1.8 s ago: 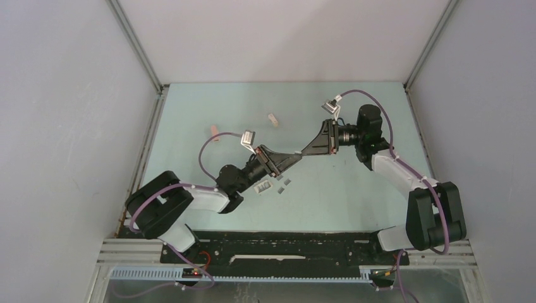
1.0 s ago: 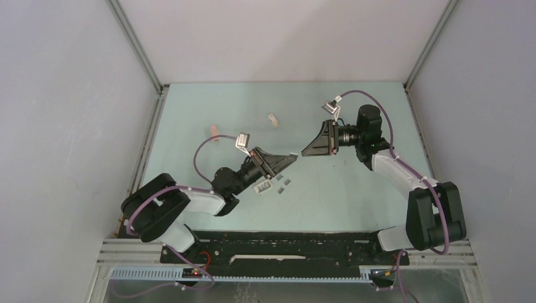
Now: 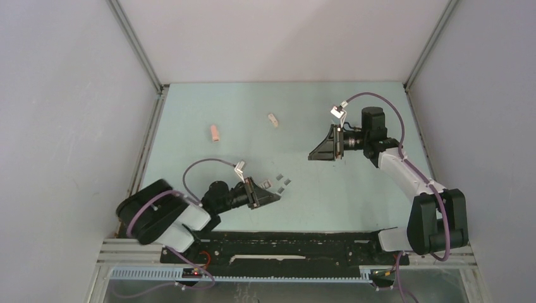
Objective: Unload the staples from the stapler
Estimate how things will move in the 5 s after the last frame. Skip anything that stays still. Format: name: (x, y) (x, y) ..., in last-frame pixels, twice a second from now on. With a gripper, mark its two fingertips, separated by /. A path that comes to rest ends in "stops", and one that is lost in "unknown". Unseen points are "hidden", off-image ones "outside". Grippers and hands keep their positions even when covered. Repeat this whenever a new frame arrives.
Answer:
small silver staple strip: (279, 195) hidden hidden hidden hidden hidden (265, 185) hidden hidden hidden hidden
robot's left gripper: (279, 197)/(279, 197) (267, 195)/(268, 195) (263, 204)/(265, 204) (266, 202)/(267, 203) (267, 204)/(272, 206) (253, 186)/(272, 193) (252, 188)/(270, 189) (257, 194)/(276, 195) (258, 195)/(276, 196) (264, 194)/(278, 194) (262, 196)/(273, 197)

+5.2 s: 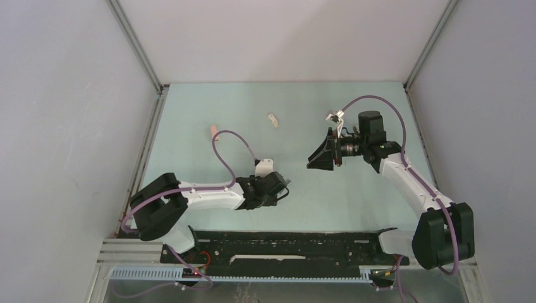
small silver staple strip: hidden hidden hidden hidden hidden hidden hidden hidden (272, 190) (273, 173) (276, 167)
robot's left gripper: (261, 197)/(273, 197) (262, 197)/(271, 198) (265, 197)/(272, 197) (267, 196)/(272, 196) (270, 196)/(272, 196) (271, 197)/(273, 197) (273, 197)/(274, 197) (273, 196)/(274, 196) (271, 184)/(272, 184) (271, 168)/(272, 168) (273, 163)/(273, 163)
robot's right gripper: (307, 165)/(308, 159) (307, 165)/(308, 159) (307, 165)/(308, 159) (307, 165)/(308, 159) (307, 165)/(308, 159) (308, 165)/(309, 159) (308, 165)/(309, 159) (306, 166)/(307, 160) (298, 175)/(298, 172) (290, 179)/(289, 177) (289, 175)/(287, 174)

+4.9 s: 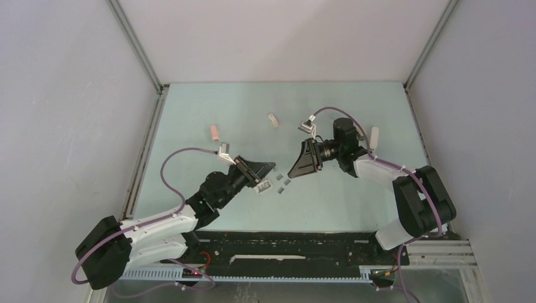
small silver staple strip: (276, 167) (279, 167) (281, 168) (284, 168) (285, 168) (287, 169) (289, 170) (301, 159) hidden hidden hidden
robot's left gripper: (272, 164)/(273, 163) (277, 163)/(277, 162) (283, 166)/(283, 165) (284, 165)/(284, 164) (285, 165)/(285, 164) (284, 165)/(286, 164) (273, 162)/(278, 158) (236, 173)/(254, 173) (229, 177)/(248, 177) stops
robot's right gripper: (289, 175)/(288, 175) (287, 171)/(286, 172) (285, 169)/(285, 170) (284, 170)/(284, 171) (284, 170)/(284, 171) (284, 170)/(284, 171) (287, 174)/(287, 174) (304, 166)/(304, 165) (318, 181)/(319, 179) (319, 187)/(321, 184) (318, 190)/(324, 181)

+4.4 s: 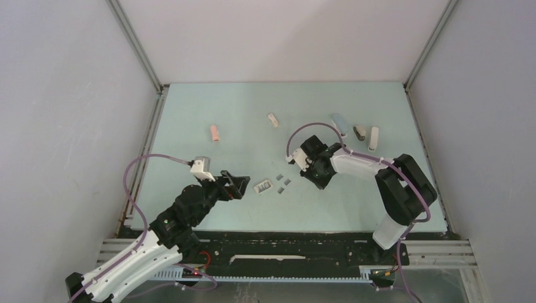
small silver staple strip: hidden hidden hidden (318, 185) hidden hidden hidden (318, 185) (313, 186) (308, 186) (299, 189)
robot's left gripper: (229, 177)/(248, 177) (229, 176)/(248, 176) (229, 176)/(246, 177) (233, 177)/(250, 178) (234, 177)/(250, 179) (234, 178)/(251, 179) (234, 177)/(251, 179) (234, 178)/(251, 180) (236, 179)/(252, 181) (238, 183)/(255, 184) (238, 185)/(254, 183)
robot's right gripper: (320, 187)/(321, 185) (318, 190)/(323, 182) (313, 173)/(321, 160) (308, 184)/(314, 168) (313, 190)/(321, 176) (315, 189)/(321, 179) (314, 187)/(319, 180) (315, 184)/(316, 183) (314, 184)/(315, 182) (305, 182)/(306, 181) (295, 186)/(296, 185)

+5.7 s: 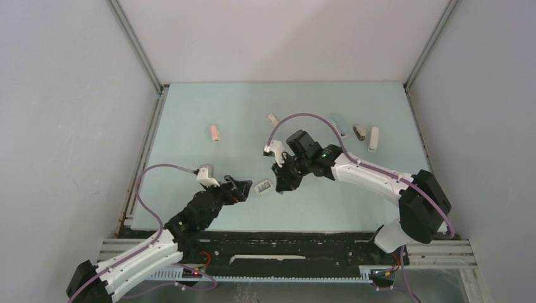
small silver staple strip: (281, 193) (274, 191) hidden hidden hidden hidden hidden hidden hidden hidden (264, 187)
robot's left gripper: (233, 183)/(250, 181) (230, 183)/(247, 180) (225, 183)/(242, 179) stops
robot's right gripper: (277, 190)/(278, 189) (266, 187)/(267, 186) (256, 179)/(257, 178) (260, 182)/(261, 182) (260, 183)/(261, 182) (260, 185)/(260, 184) stops

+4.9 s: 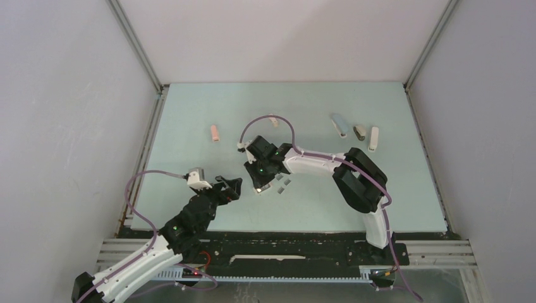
robot's left gripper: (222, 183)/(240, 178) (224, 183)/(241, 179) (234, 185)/(251, 185) (243, 185)/(252, 185) (244, 179)/(251, 180) (247, 182)/(257, 183) (250, 180)/(258, 181) (250, 182)/(257, 184) (251, 182)/(257, 183) (251, 178)/(257, 180) (251, 180)/(261, 182)
robot's right gripper: (256, 186)/(260, 184) (257, 184)/(259, 181) (285, 162)/(286, 159) (290, 161)/(292, 158) stops

